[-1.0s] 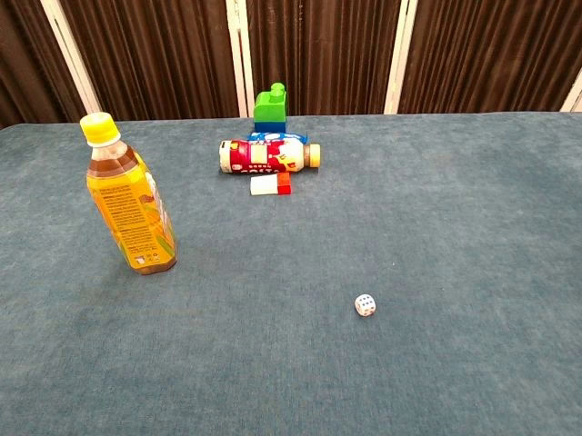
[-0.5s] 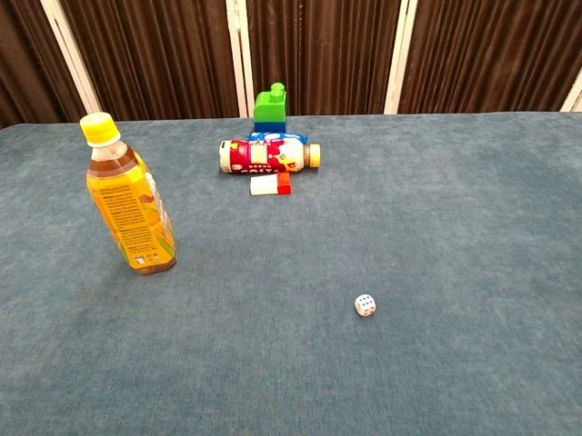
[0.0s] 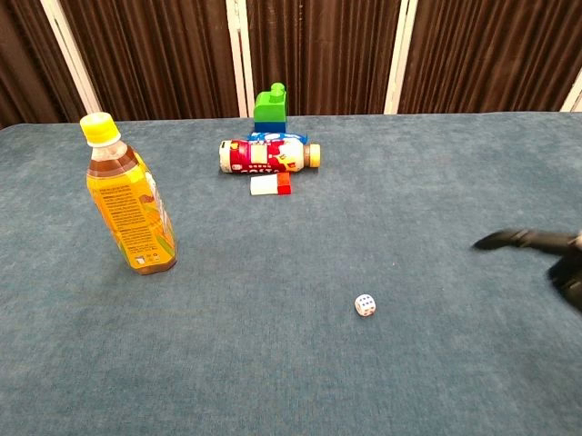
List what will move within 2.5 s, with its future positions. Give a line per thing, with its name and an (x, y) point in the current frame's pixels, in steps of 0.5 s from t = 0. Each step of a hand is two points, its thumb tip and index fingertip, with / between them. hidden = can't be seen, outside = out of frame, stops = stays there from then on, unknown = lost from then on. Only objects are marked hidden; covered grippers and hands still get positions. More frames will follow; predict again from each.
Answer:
small white die: (365, 305) (365, 305) (365, 305) (365, 305) (371, 302) (376, 300)
robot hand: (553, 272)/(474, 246) (455, 306)/(387, 290) (415, 313)/(354, 302) (418, 307)/(359, 297) (434, 306)/(376, 296) (457, 282)/(398, 271)

